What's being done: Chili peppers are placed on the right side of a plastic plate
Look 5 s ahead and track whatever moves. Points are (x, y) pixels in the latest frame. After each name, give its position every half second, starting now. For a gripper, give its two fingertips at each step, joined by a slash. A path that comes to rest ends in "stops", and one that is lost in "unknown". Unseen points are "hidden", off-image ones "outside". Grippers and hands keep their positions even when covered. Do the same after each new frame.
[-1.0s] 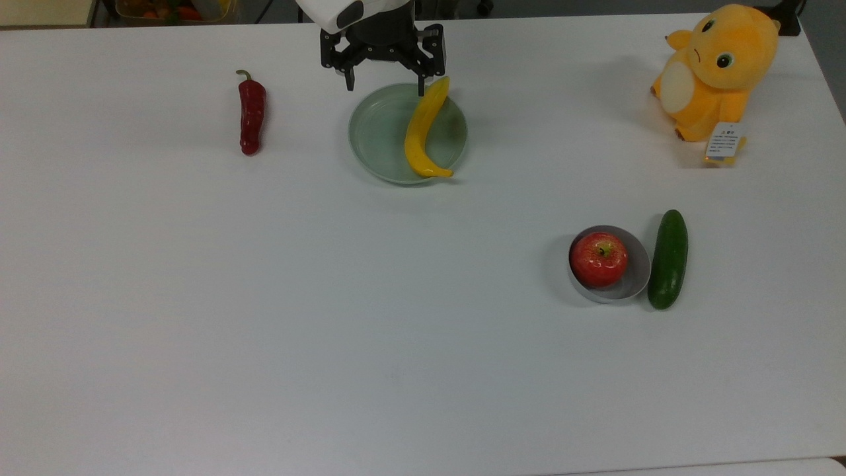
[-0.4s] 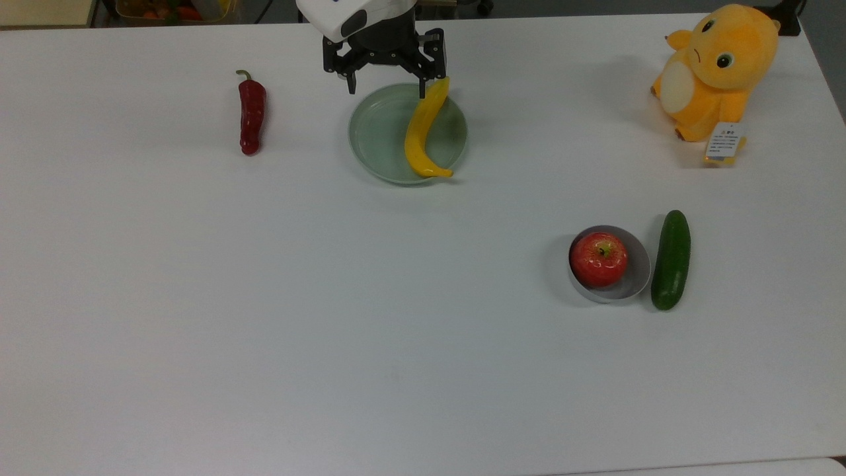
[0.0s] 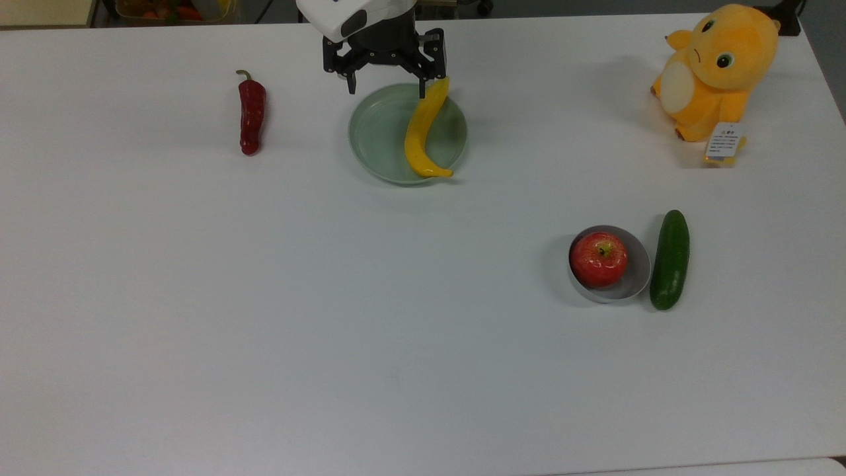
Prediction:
red chili pepper: (251, 115) (251, 115) (251, 115) (251, 115) (251, 115) (251, 115) (251, 115) (252, 115) (258, 116) (285, 123) (302, 129)
gripper: (355, 87)/(419, 91) (355, 87)/(419, 91) (364, 89)/(425, 92) (299, 85)/(359, 91) (253, 71)/(311, 75) (227, 94)/(282, 100) (224, 117)/(277, 122) (238, 123)/(267, 126) (249, 126)/(267, 128) (276, 134)/(294, 135) (295, 140)/(313, 143)

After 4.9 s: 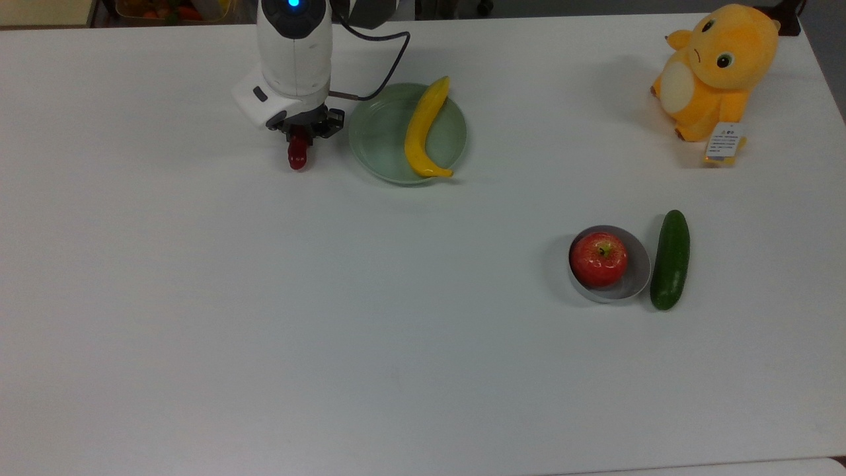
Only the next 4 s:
gripper: (291, 139)/(309, 142) (301, 143)/(321, 147) (285, 143)/(337, 155) (277, 151)/(333, 165) (293, 118)/(354, 132) (325, 90)/(387, 100) (315, 87)/(377, 95) stops

